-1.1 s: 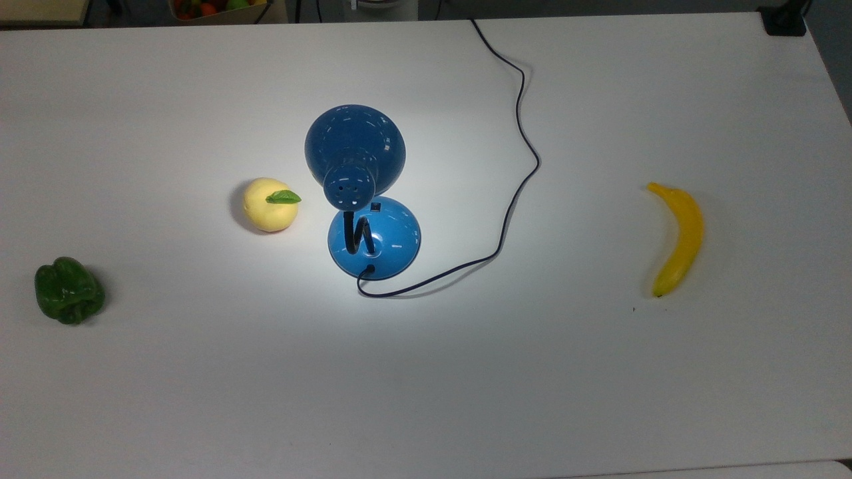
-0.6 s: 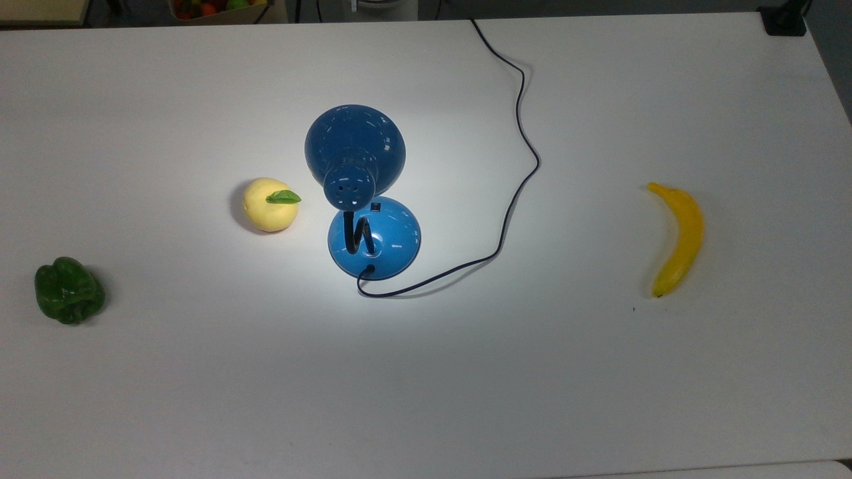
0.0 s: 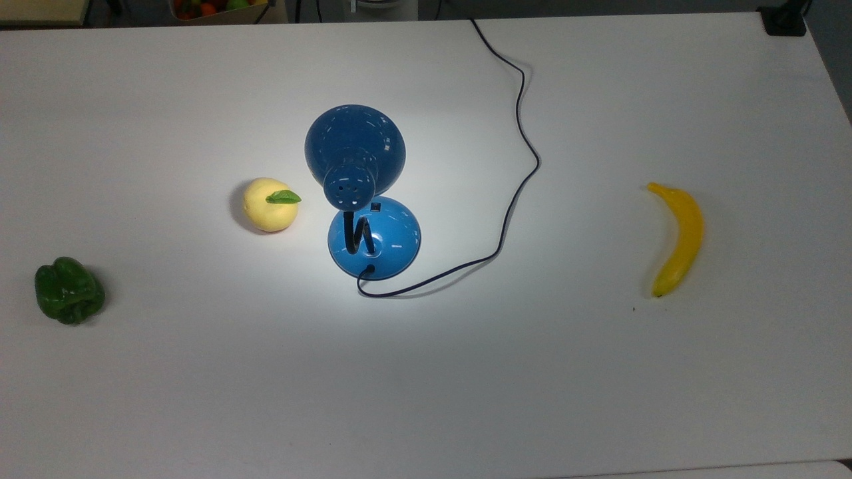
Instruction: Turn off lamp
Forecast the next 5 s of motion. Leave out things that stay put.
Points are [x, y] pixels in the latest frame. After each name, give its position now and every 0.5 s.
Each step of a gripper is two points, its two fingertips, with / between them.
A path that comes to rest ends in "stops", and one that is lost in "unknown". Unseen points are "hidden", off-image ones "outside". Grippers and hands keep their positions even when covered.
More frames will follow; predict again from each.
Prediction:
robot gripper: outside [319, 20]/[325, 20] [322, 36]/[328, 36] [343, 85]/[349, 85] [359, 132]/[365, 132] [373, 176]/[378, 176] [376, 193]/[382, 193] [378, 205]/[383, 205] [378, 208]/[383, 208] [377, 207]/[383, 207] [375, 197]/[380, 197]

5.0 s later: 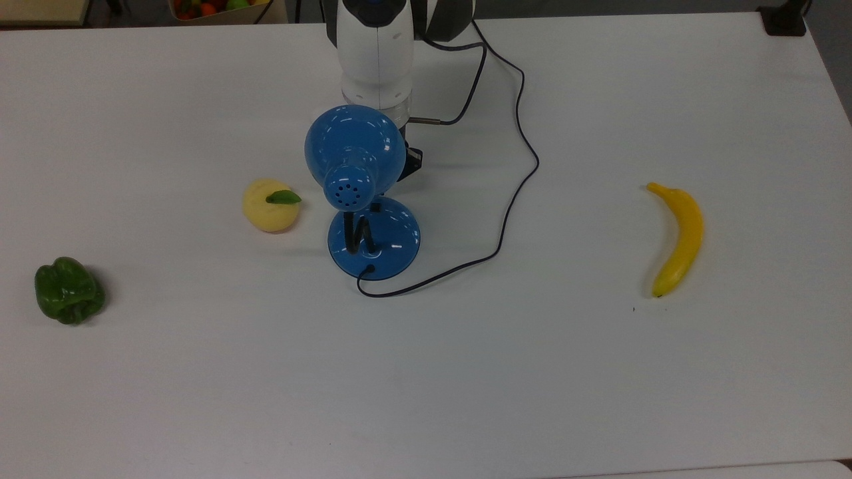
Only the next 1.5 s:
robot gripper: [375, 201]/[381, 201] [369, 164]/[374, 164] [346, 87]/[351, 87] [312, 43]/[318, 43]

